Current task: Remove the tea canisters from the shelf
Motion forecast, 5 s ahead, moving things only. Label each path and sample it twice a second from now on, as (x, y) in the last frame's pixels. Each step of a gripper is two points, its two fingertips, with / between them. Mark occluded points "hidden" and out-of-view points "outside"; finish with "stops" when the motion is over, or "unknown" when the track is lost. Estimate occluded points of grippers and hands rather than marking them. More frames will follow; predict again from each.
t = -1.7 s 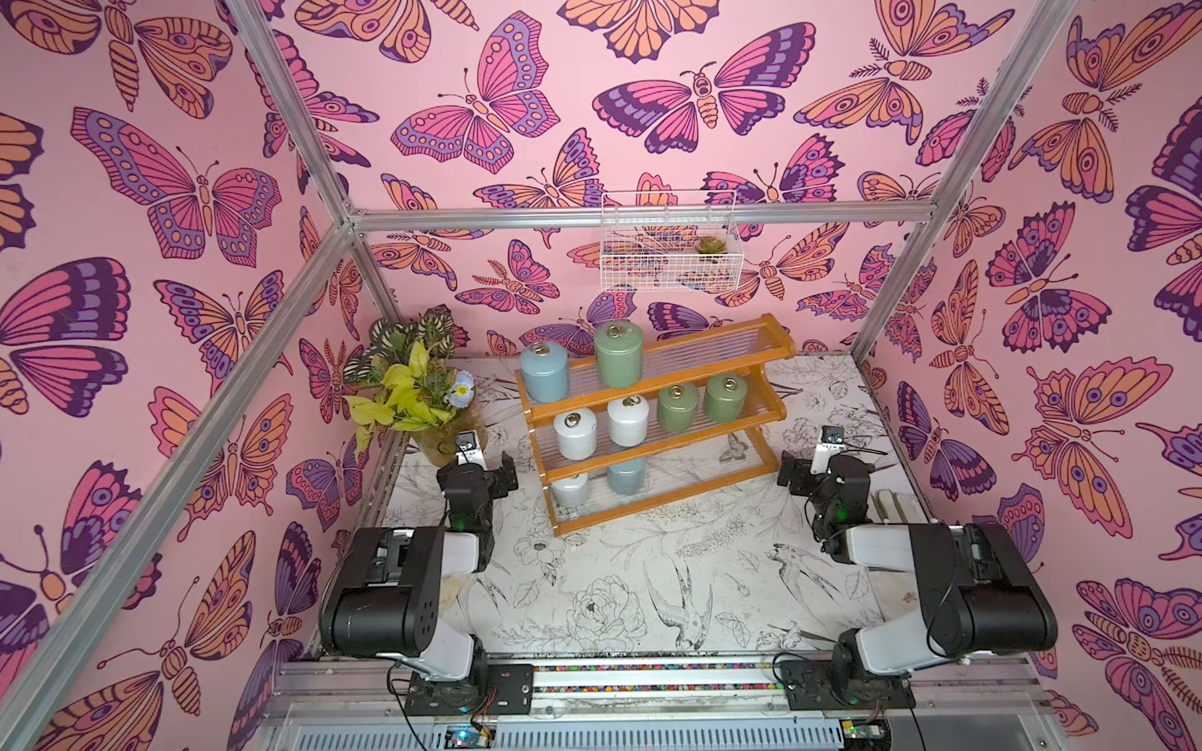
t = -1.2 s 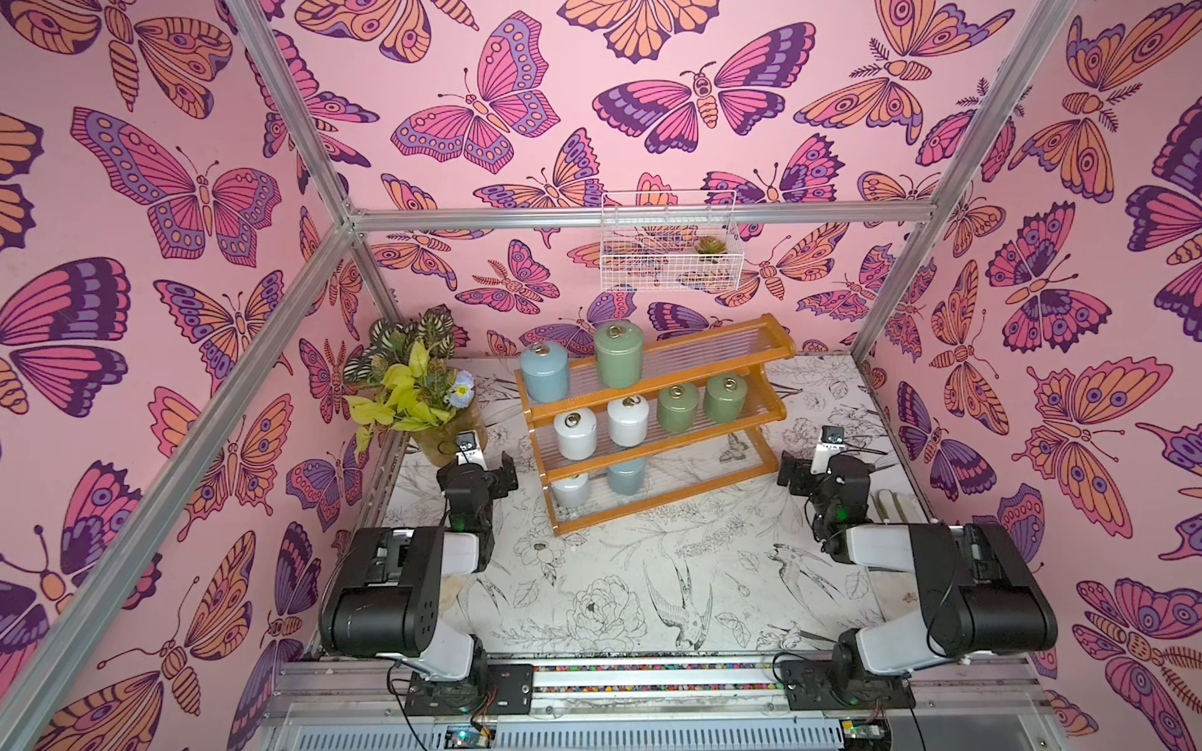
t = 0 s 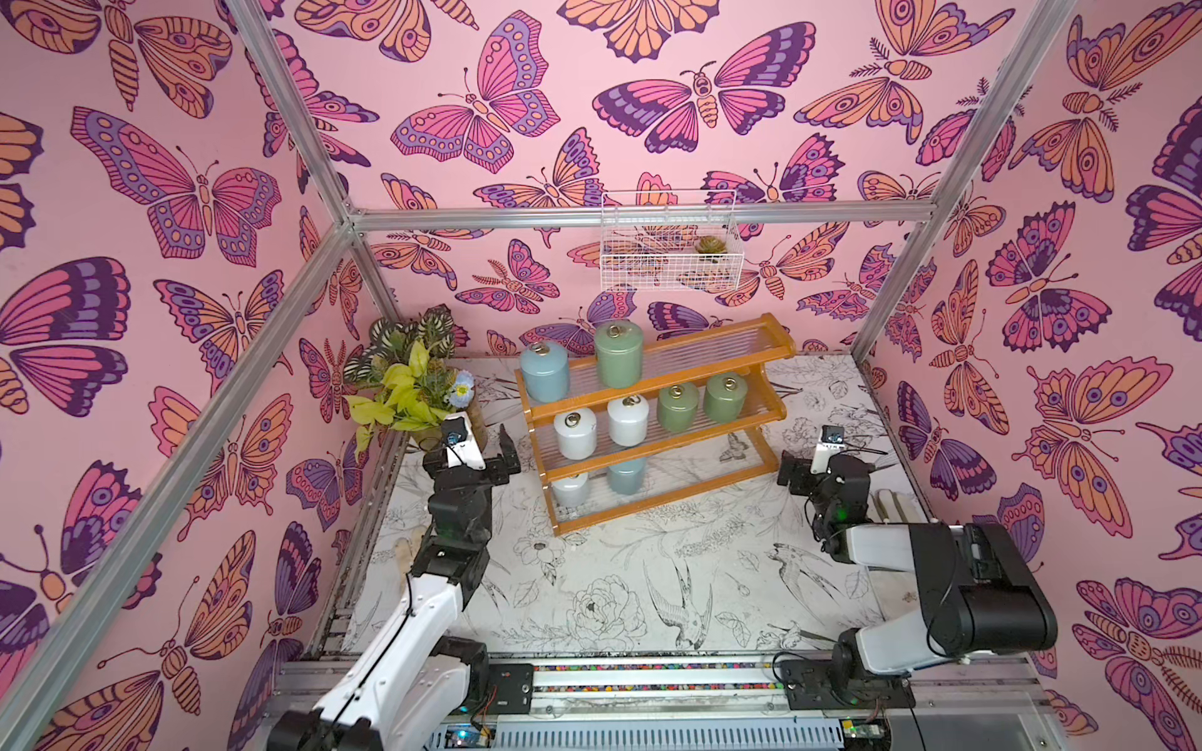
large green tea canister: (620, 353) (620, 353) (620, 353) (620, 353) (619, 353) (617, 354) (615, 354) (613, 353) (615, 352) (625, 347) (670, 368)
robot's left gripper: (448, 437)/(503, 427) (446, 450)/(502, 436) (449, 442)/(505, 428) (472, 443)/(524, 427) (479, 442)/(531, 435) (483, 446)/(534, 439) (482, 452)/(533, 446) (485, 448)/(538, 443) stops
robot's right gripper: (783, 454)/(830, 458) (786, 446)/(833, 451) (788, 414)/(841, 419) (724, 381)/(775, 372) (656, 332)/(702, 314) (609, 338)/(644, 319) (596, 346)/(628, 322) (589, 360)/(621, 333) (592, 357)/(620, 332) (600, 352)/(630, 324) (638, 375)/(669, 340)

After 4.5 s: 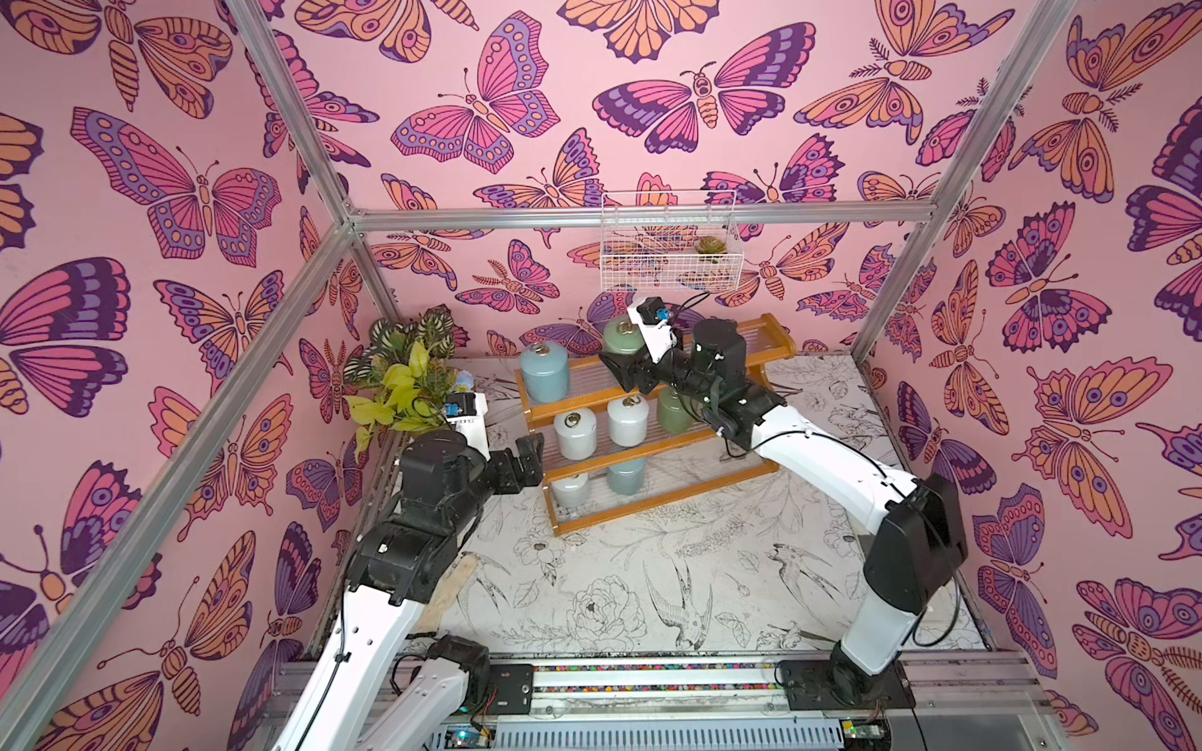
large green tea canister: (625, 347) (670, 368) (635, 479) (599, 534) (573, 567) (562, 566) stops
robot's left gripper: (489, 441)/(542, 437) (484, 441)/(538, 436) (469, 440)/(525, 432) (472, 444)/(526, 434) (475, 445)/(529, 436) (477, 447)/(531, 437) (477, 448)/(531, 439) (476, 448)/(530, 438) (464, 447)/(519, 437) stops
robot's right gripper: (600, 352)/(630, 324) (638, 375)/(669, 340) (612, 491)/(633, 453) (576, 548)/(588, 509) (557, 593)/(563, 550) (543, 591)/(548, 549) (542, 596)/(547, 547) (549, 570)/(555, 517) (552, 505)/(570, 443) (558, 374)/(589, 329) (541, 378)/(564, 341)

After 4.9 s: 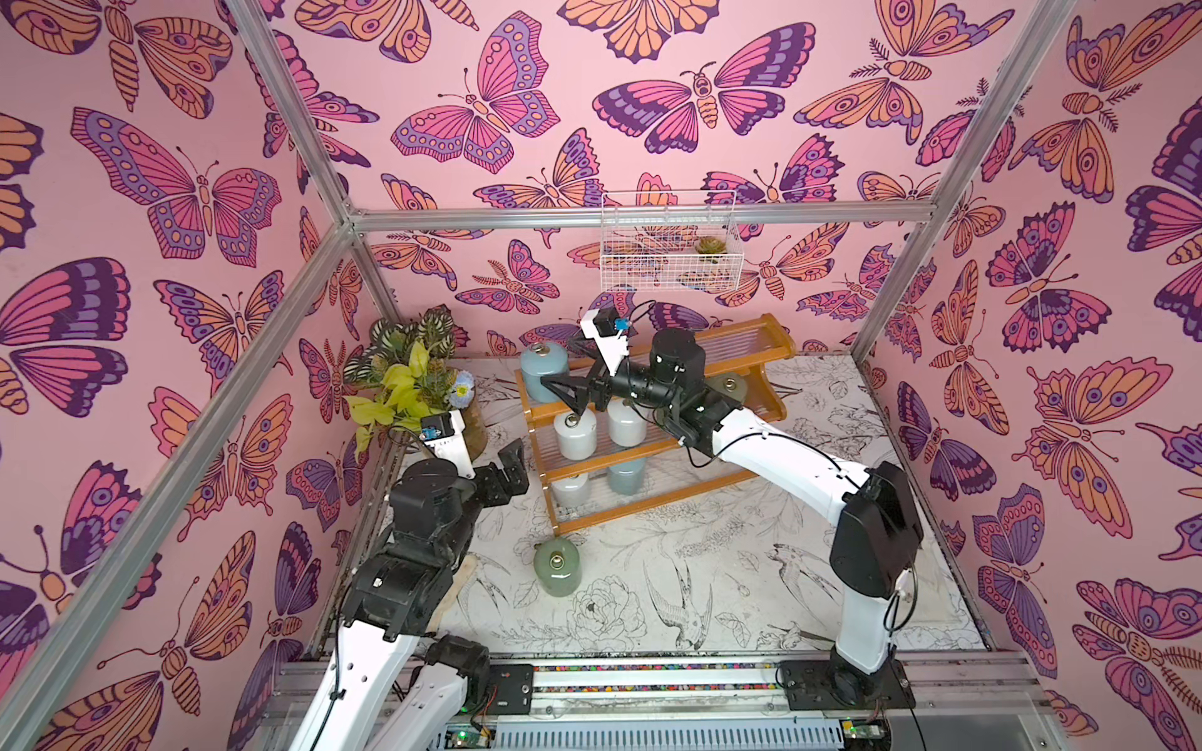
blue tea canister: (545, 372) (545, 372) (546, 371) (547, 370) (550, 364) (585, 380) (614, 458) (611, 527) (607, 538) stops
robot's right gripper: (542, 379)/(567, 342) (533, 371)/(553, 336) (530, 382)/(546, 349) (530, 378)/(542, 349) (531, 379)/(542, 346) (569, 382)/(581, 340) (604, 479)/(613, 435) (600, 548)/(607, 510) (596, 556)/(604, 519) (591, 556)/(599, 521) (587, 561)/(596, 517)

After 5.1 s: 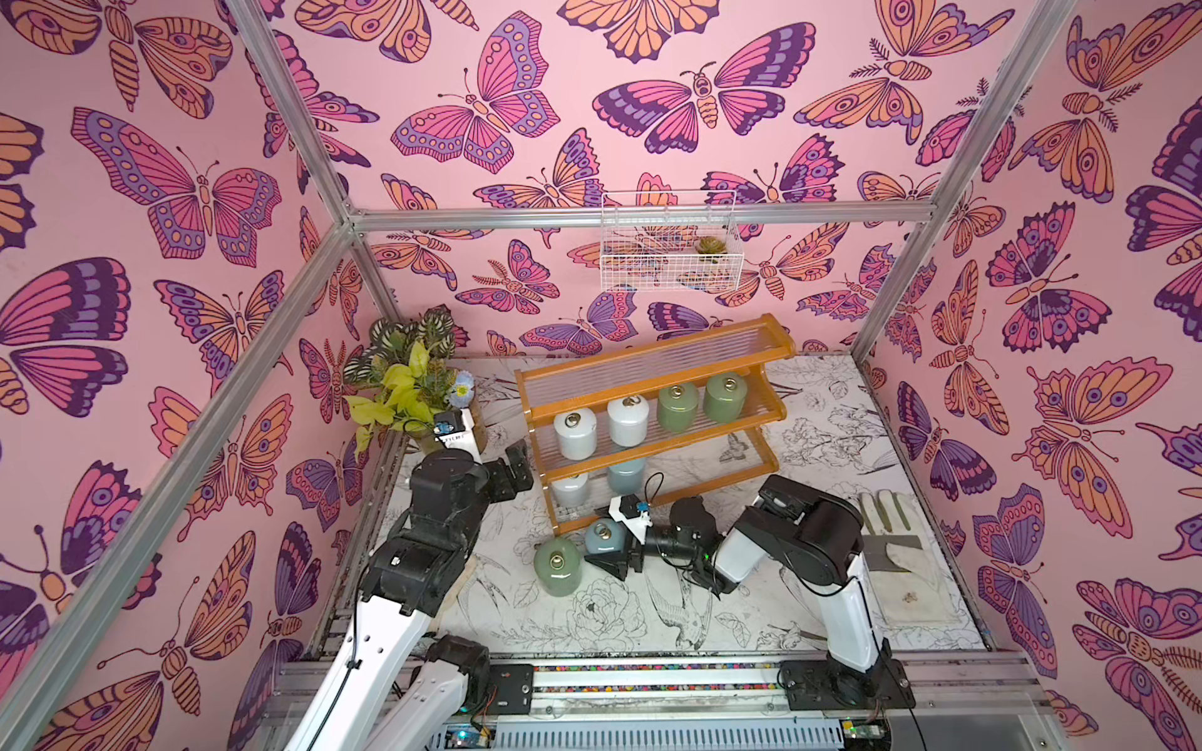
small green tea canister: (725, 396) (725, 396) (725, 396) (725, 396) (725, 396) (725, 396) (725, 396) (726, 395) (728, 396) (739, 405) (687, 486)
robot's left gripper: (469, 454)/(524, 443) (471, 454)/(525, 443) (478, 451)/(532, 443) (489, 448)/(542, 445) (503, 442)/(554, 444) stops
robot's right gripper: (586, 560)/(595, 516) (584, 540)/(595, 493) (624, 450)/(660, 414) (712, 407)/(762, 397) (747, 393)/(798, 391) (719, 397)/(765, 386) (710, 399)/(752, 386) (705, 397)/(746, 385) (708, 398)/(741, 387) (718, 409)/(751, 392) (669, 501)/(692, 473)

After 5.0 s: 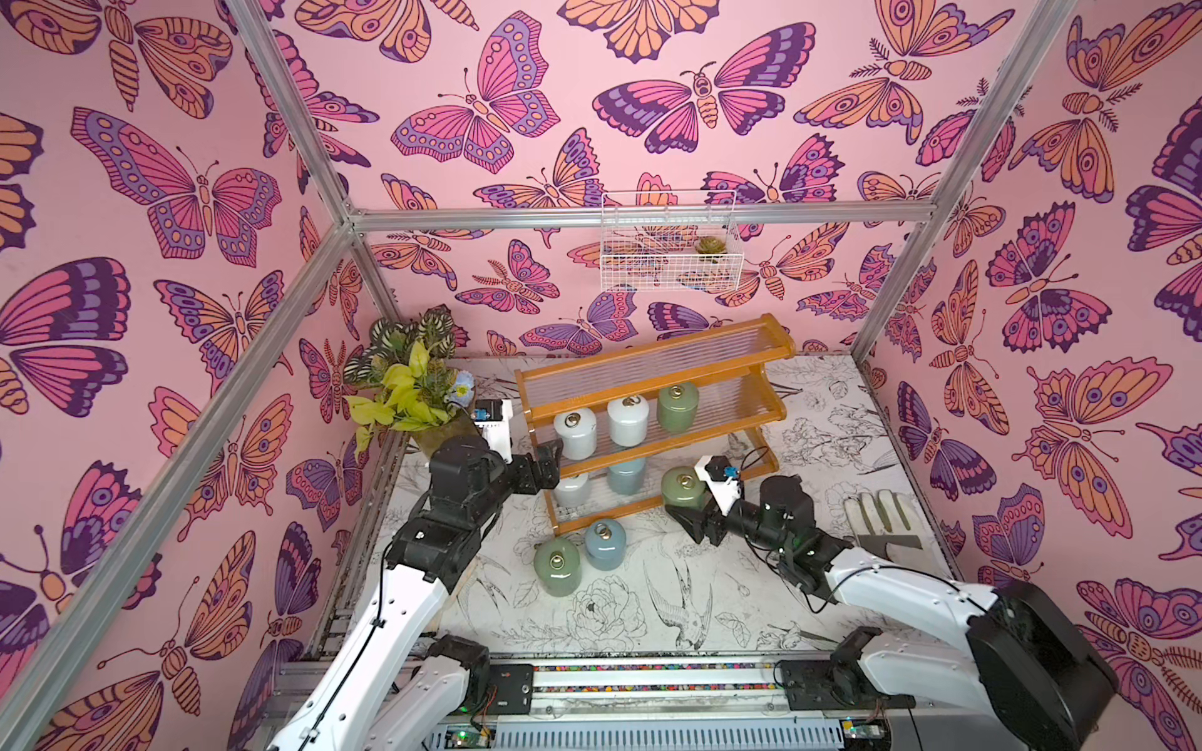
small green tea canister: (684, 492) (650, 529) (637, 528) stops
small green tea canister: (678, 407) (678, 407) (678, 407) (678, 407) (678, 407) (678, 407) (678, 407) (678, 407) (678, 406) (687, 407) (678, 488)
robot's right gripper: (667, 507)/(689, 478) (638, 549)/(655, 519) (621, 548)/(636, 516) (615, 551)/(633, 512) (620, 515)/(645, 474) (671, 416)/(716, 392) (673, 413)/(716, 393) (659, 409)/(699, 388) (658, 408)/(688, 391) (667, 412)/(697, 390) (659, 501)/(682, 470)

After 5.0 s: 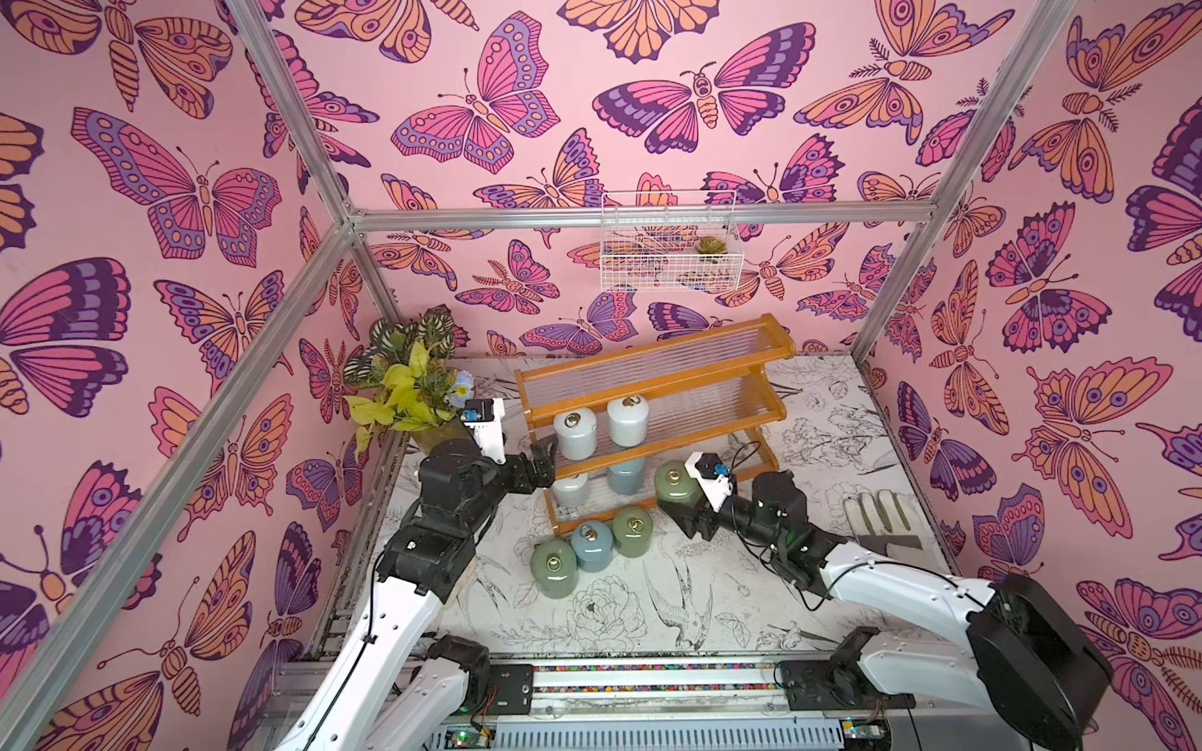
small green tea canister: (678, 488) (674, 524) (665, 525) (655, 525) stops
white tea canister: (627, 419) (627, 419) (627, 419) (627, 419) (627, 419) (627, 419) (627, 419) (627, 419) (629, 417) (635, 419) (631, 469)
robot's right gripper: (659, 501)/(682, 470) (661, 537)/(682, 511) (651, 528)/(675, 503) (635, 551)/(660, 518) (630, 548)/(654, 514) (632, 512)/(660, 473) (624, 450)/(660, 416) (611, 434)/(645, 403) (612, 421)/(638, 398) (615, 428)/(640, 403) (615, 488)/(631, 449)

